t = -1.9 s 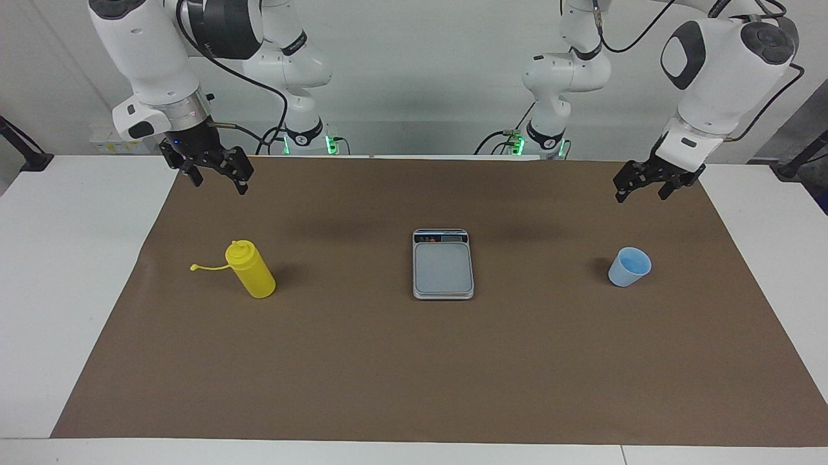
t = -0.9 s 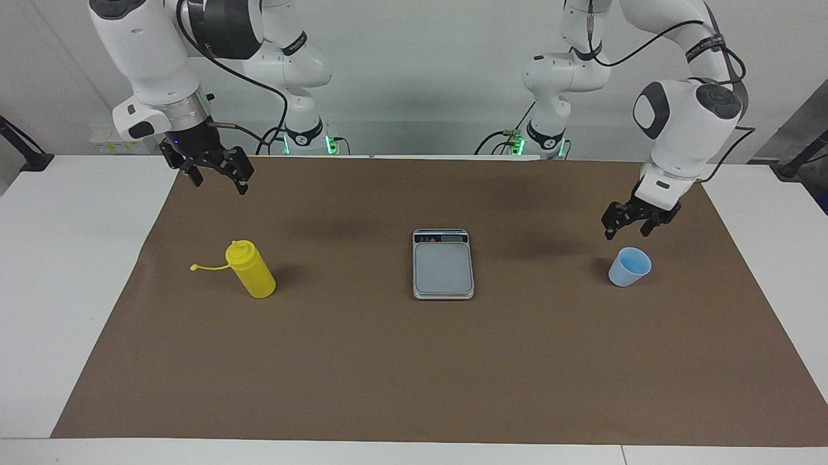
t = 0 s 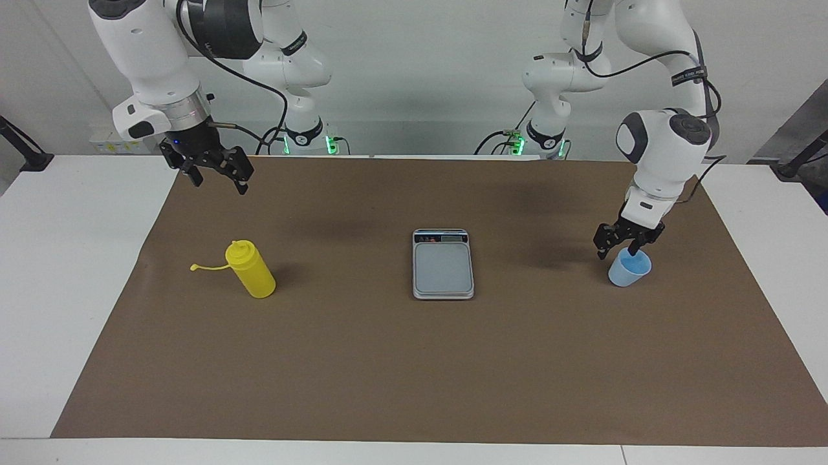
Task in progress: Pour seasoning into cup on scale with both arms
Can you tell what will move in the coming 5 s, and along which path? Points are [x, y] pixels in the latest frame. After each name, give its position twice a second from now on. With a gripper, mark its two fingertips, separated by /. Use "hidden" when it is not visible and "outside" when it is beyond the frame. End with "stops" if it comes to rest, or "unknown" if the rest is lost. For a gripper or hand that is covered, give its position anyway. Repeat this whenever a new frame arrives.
blue plastic cup: [629, 267] [629, 267] [629, 267] [629, 267] [628, 266] [627, 265] [628, 266] [625, 267] [598, 265] [552, 253] [518, 245]
robot's left gripper: [603, 257]/[631, 254] [600, 260]/[627, 256] [600, 262]/[626, 258] [598, 265]/[623, 262] [602, 266]/[619, 263] [607, 265]/[615, 264] [618, 264]/[620, 264] [618, 265]/[619, 265] [587, 265]/[588, 265] [532, 254]/[534, 253] [503, 246]/[505, 246]

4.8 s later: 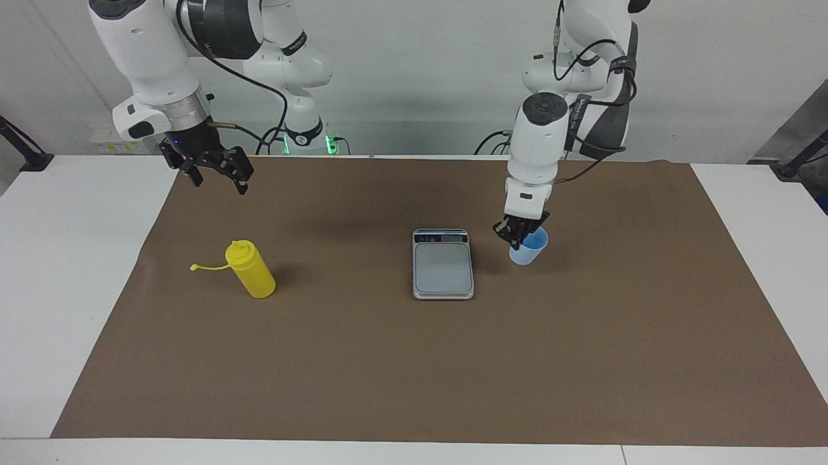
blue plastic cup: [528, 245] [508, 247] [493, 257] [482, 263] [474, 267] [467, 269] stops
robot's left gripper: [516, 248]/[518, 248] [494, 247]/[495, 246] [480, 262]/[481, 262] [467, 266]/[468, 265] [460, 273]/[461, 272] [454, 274]/[455, 273] [451, 276]/[453, 276] [451, 281]/[457, 277] [454, 282]/[463, 277] [480, 257]/[490, 251] [561, 227]/[572, 222]
robot's right gripper: [200, 183]/[242, 190] [200, 183]/[242, 190] [200, 183]/[242, 190] [200, 183]/[242, 190] [200, 183]/[242, 190] [200, 183]/[242, 190] [201, 183]/[243, 190] [202, 183]/[244, 190] [200, 193]/[244, 196] [181, 219]/[222, 207] [186, 244]/[221, 221]

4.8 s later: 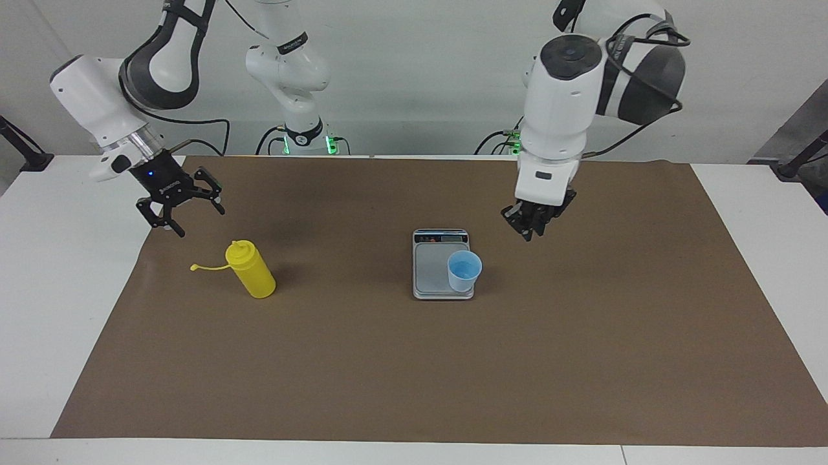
yellow squeeze bottle: [251, 269] [251, 269] [251, 269] [251, 269] [252, 270] [258, 273] [279, 274] [318, 275] [354, 277] [376, 284] [398, 282]
robot's left gripper: [528, 238]/[539, 233] [651, 203]/[664, 199] [656, 212]/[672, 210] [637, 210]/[659, 207] [630, 209]/[659, 206] [628, 208]/[668, 204] [633, 208]/[672, 203] stops
robot's right gripper: [185, 234]/[222, 214] [198, 263]/[230, 236] [217, 277]/[246, 250] [241, 288]/[268, 260] [247, 290]/[272, 262] [251, 290]/[267, 274] [282, 292]/[298, 275] [321, 292]/[339, 276] [346, 296]/[364, 281] [372, 303]/[384, 289] [400, 299]/[406, 287]

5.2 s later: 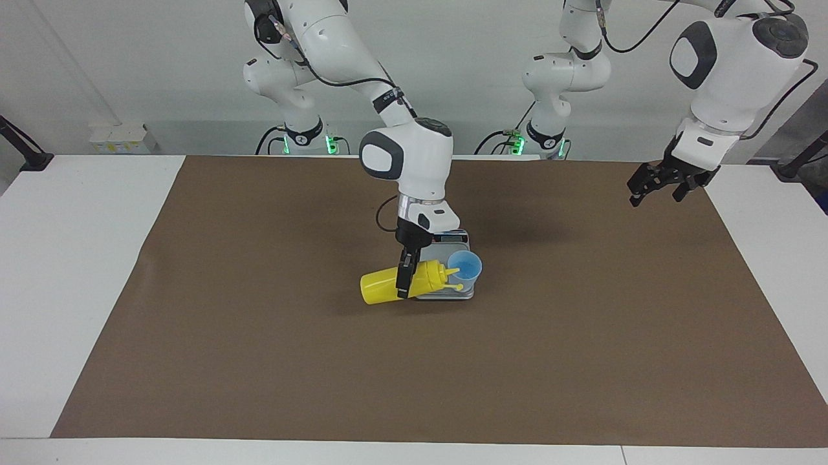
yellow squeeze bottle: [405, 282] [409, 278] [406, 269] [404, 260] [400, 257] [386, 252] [360, 239] [331, 246] [306, 258] [294, 264] [285, 268]
robot's right gripper: [402, 299]/[406, 287] [407, 294]/[406, 286] [407, 282]/[403, 279] [403, 271]/[399, 269] [402, 272]/[400, 270] [381, 264]/[386, 259] [352, 253]/[364, 244] [330, 263]/[346, 249] [303, 277]/[318, 261] [294, 282]/[310, 266] [288, 285]/[301, 270]

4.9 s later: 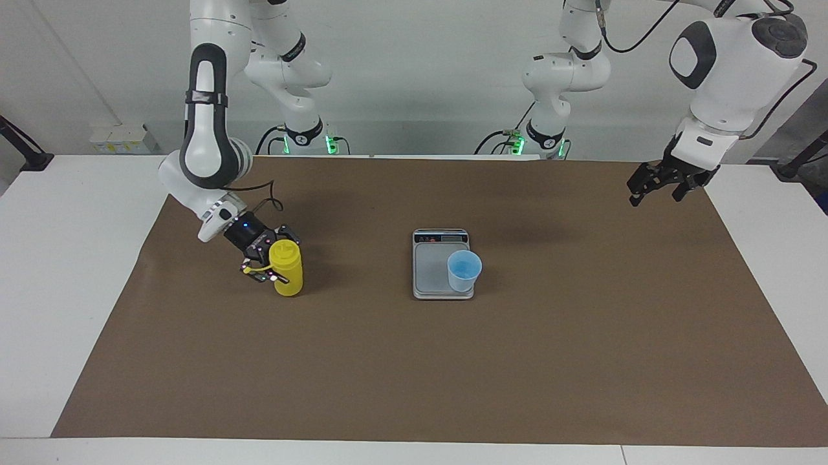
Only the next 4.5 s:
robot's left gripper: [637, 203]/[677, 198] [637, 203]/[677, 198] [637, 203]/[677, 198] [637, 203]/[677, 198] [637, 203]/[677, 198] [637, 203]/[677, 198] [644, 198]/[685, 193] [661, 173]/[702, 169] [640, 169]/[683, 167] [644, 184]/[686, 181]
robot's right gripper: [289, 284]/[303, 269] [273, 289]/[297, 263] [248, 282]/[272, 255] [210, 270]/[236, 243] [189, 250]/[221, 223] [198, 216]/[239, 197] [193, 197]/[241, 191] [191, 184]/[235, 188] [204, 176]/[248, 183] [206, 176]/[249, 184]

